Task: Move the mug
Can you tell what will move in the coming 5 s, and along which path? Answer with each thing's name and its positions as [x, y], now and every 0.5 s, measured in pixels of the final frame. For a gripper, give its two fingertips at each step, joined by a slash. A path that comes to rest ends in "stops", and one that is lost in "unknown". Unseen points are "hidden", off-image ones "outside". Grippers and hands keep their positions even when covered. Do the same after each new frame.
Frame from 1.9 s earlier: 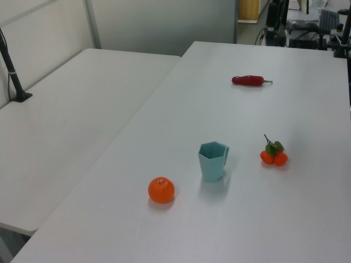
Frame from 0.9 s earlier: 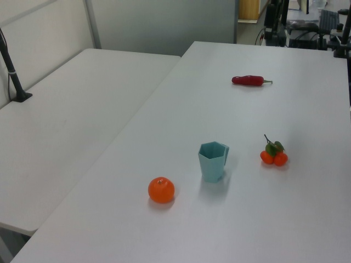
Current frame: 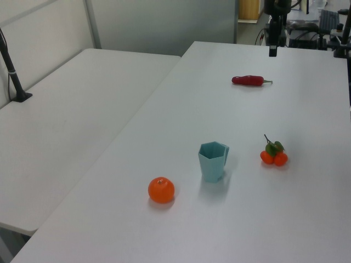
light blue hexagonal mug: [213, 161] [213, 161] [213, 161] [213, 161] [213, 161] [213, 161] [213, 161] [209, 161] [208, 161] [206, 156] [208, 132]
gripper: [275, 47]/[272, 57] [271, 53]/[276, 63] [262, 66]/[276, 76] [234, 93]/[248, 105] [223, 117]/[236, 129] [220, 134]/[231, 145] [221, 141]/[230, 150] [224, 148]/[228, 151] [224, 148]/[228, 152] [223, 144]/[226, 148] [222, 127]/[226, 130]

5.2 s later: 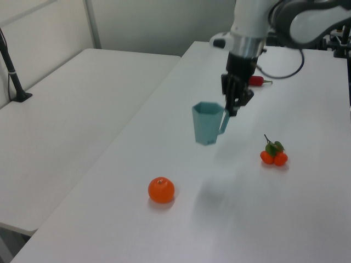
light blue hexagonal mug: [209, 122] [232, 77] [252, 66] [262, 76] [266, 93] [267, 101] stops
gripper: [228, 113]/[231, 116] [252, 69]/[254, 72] [272, 53]/[274, 55] [284, 64]/[284, 66] [284, 88]/[284, 91] [286, 95]/[286, 97] [286, 95]/[286, 98] [287, 91]/[287, 99] [294, 64]/[291, 73] [289, 33]/[281, 41] [283, 31]/[276, 40]

